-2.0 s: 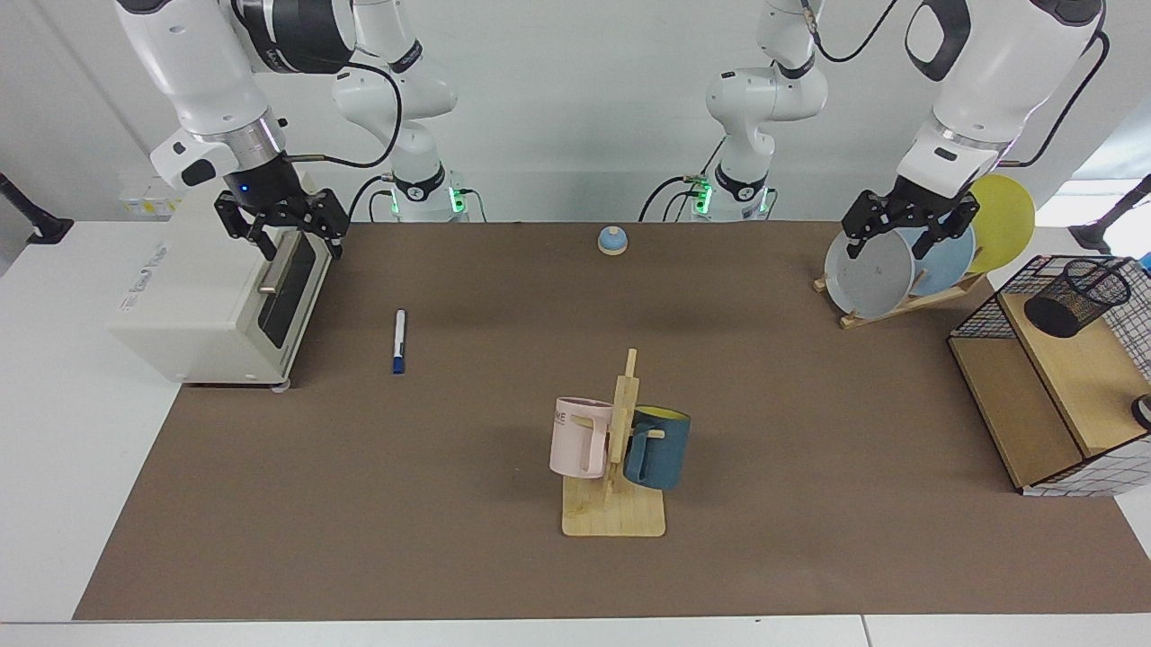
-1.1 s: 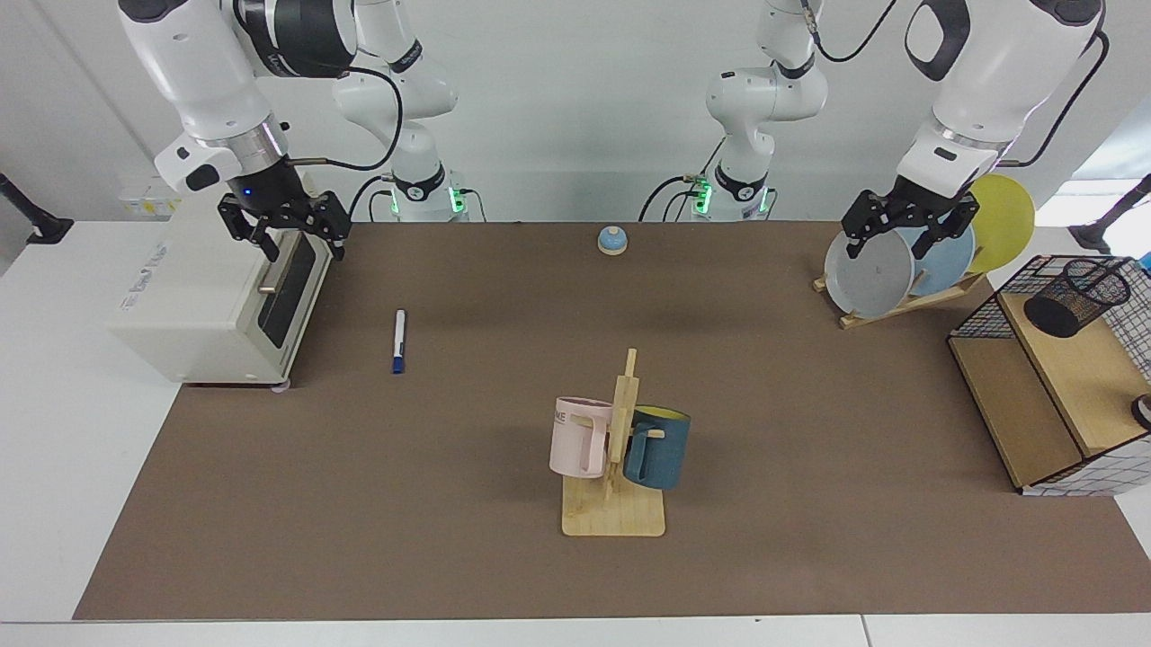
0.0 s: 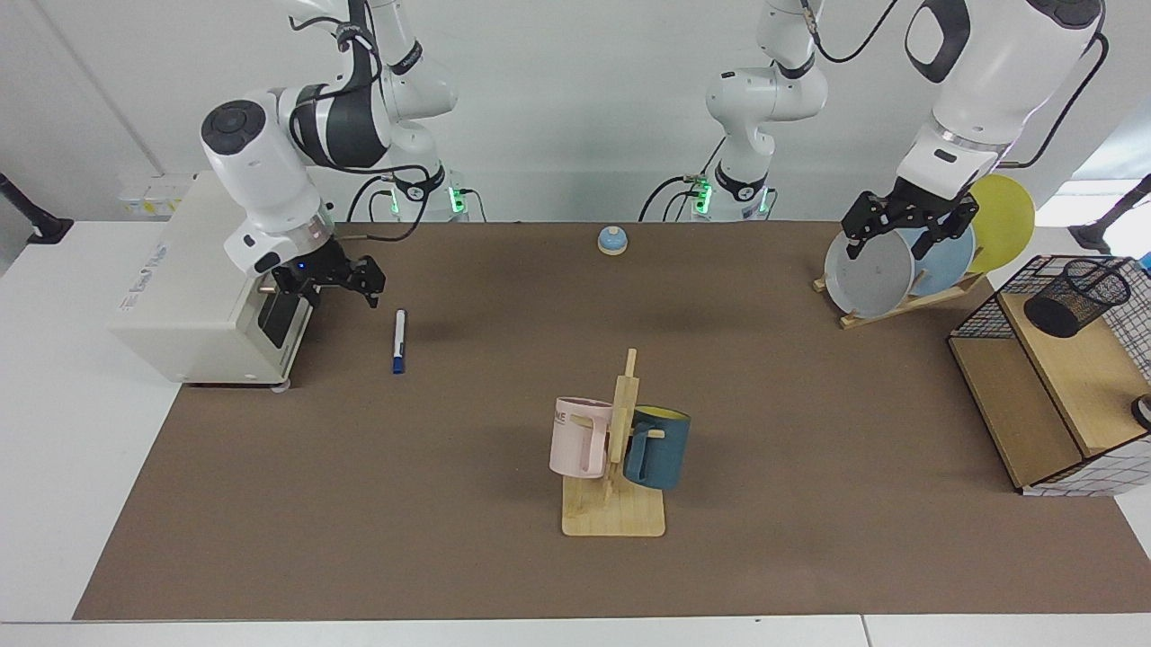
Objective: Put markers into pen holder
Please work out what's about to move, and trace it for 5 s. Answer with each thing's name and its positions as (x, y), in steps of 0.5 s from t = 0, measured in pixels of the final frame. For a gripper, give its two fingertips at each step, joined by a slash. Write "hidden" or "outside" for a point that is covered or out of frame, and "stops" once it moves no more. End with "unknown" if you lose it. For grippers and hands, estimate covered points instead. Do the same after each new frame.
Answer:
white marker with blue cap: (399, 341) (399, 341) (399, 341) (399, 341) (397, 342) (394, 332) (398, 300) (496, 254) (563, 234) (597, 248) (599, 250)
left gripper: (313, 304)/(374, 304) (352, 351)/(406, 350) (365, 354)/(417, 350) (382, 357)/(407, 355) (386, 357)/(401, 355) (384, 345)/(396, 342) (386, 316)/(396, 310) (480, 269)/(487, 263) (544, 247)/(550, 242) (577, 259)/(581, 252) (581, 261)/(584, 253)
right gripper: (851, 255)/(919, 255) (851, 255)/(919, 255) (851, 255)/(919, 255) (851, 255)/(919, 255) (849, 252)/(917, 259) (847, 243)/(913, 264) (849, 232)/(906, 270) (799, 225)/(836, 270) (716, 220)/(739, 267) (641, 223)/(655, 251) (623, 220)/(634, 256)

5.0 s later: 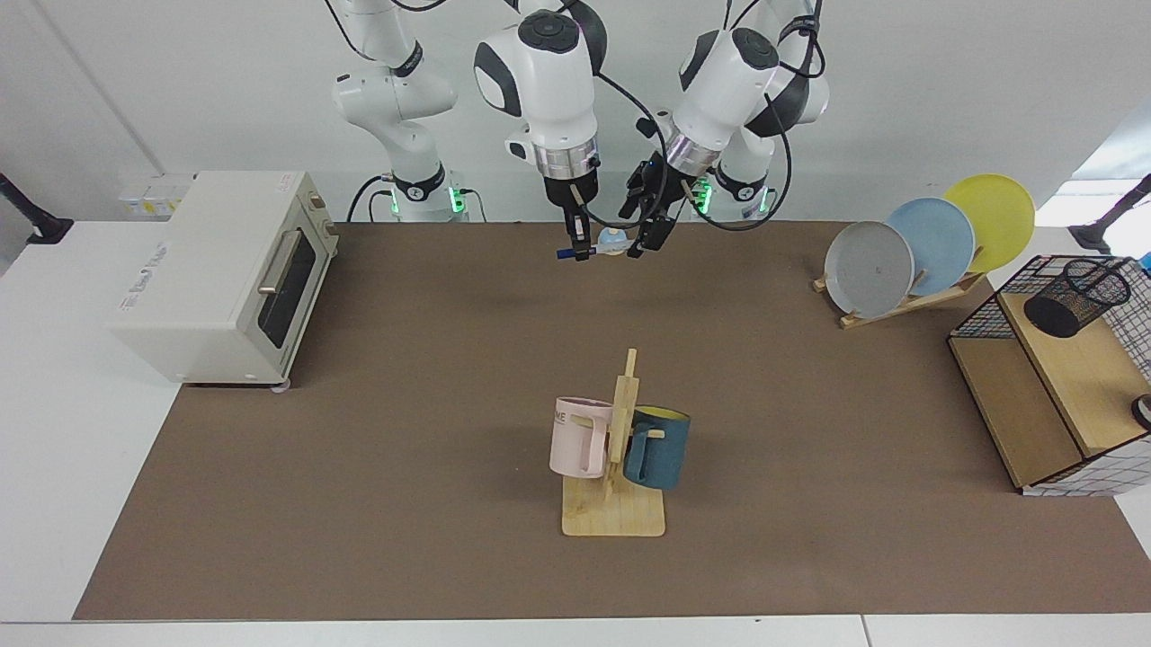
white marker with blue cap: (599, 250) (599, 248) (599, 243) (597, 239) (653, 255) (867, 261) (939, 250) (1077, 219) (1117, 217) (1118, 249) (1114, 268)
left gripper: (581, 261)/(584, 253) (581, 259)/(584, 252) (581, 259)/(585, 249) (574, 268)/(581, 247) (533, 257)/(504, 227) (405, 250)/(346, 243) (378, 252)/(314, 247) (359, 252)/(292, 249) (371, 248)/(302, 242) stops
right gripper: (622, 219)/(633, 257) (617, 235)/(624, 250) (619, 237)/(624, 245) (618, 232)/(622, 241) (673, 244)/(678, 253) (885, 237)/(894, 244) (957, 225)/(966, 230) (1102, 187)/(1111, 193) (1139, 188)/(1148, 194) (1135, 229)/(1144, 234) (1127, 251)/(1137, 257)

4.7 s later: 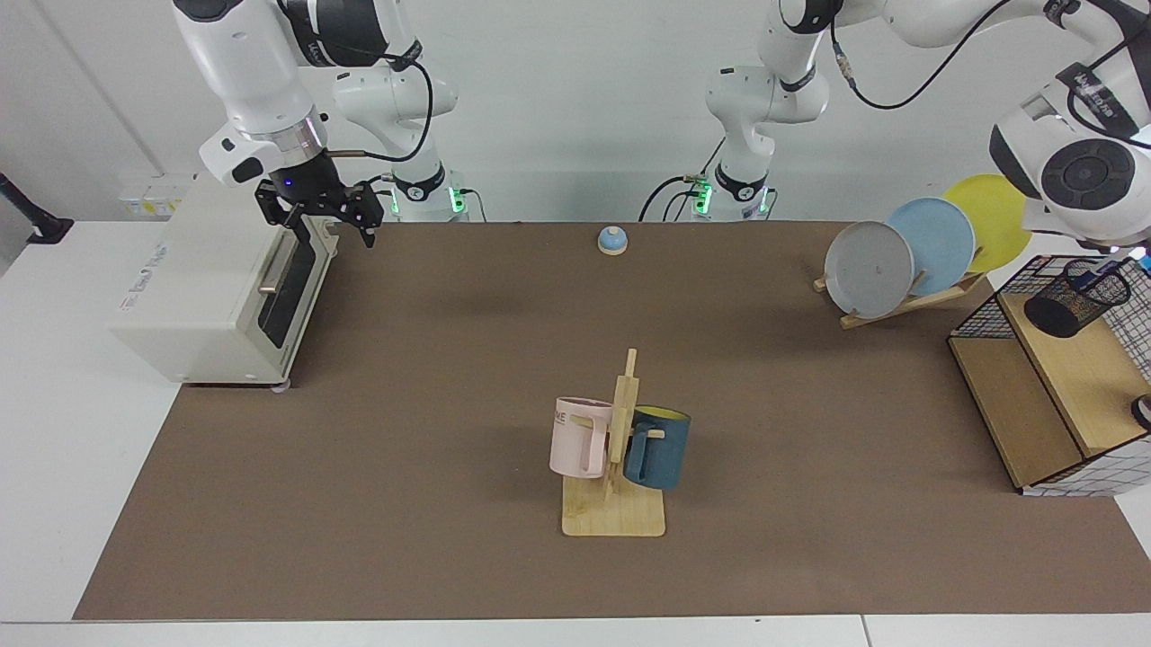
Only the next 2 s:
white marker with blue cap: (1119, 262) (1111, 272) (1105, 282) (1108, 292) (1108, 295)
right gripper: (1133, 246)/(1142, 252) (1123, 255)/(1133, 261) (1099, 267)/(1112, 275) (1018, 288)/(1039, 308) (966, 288)/(982, 311)

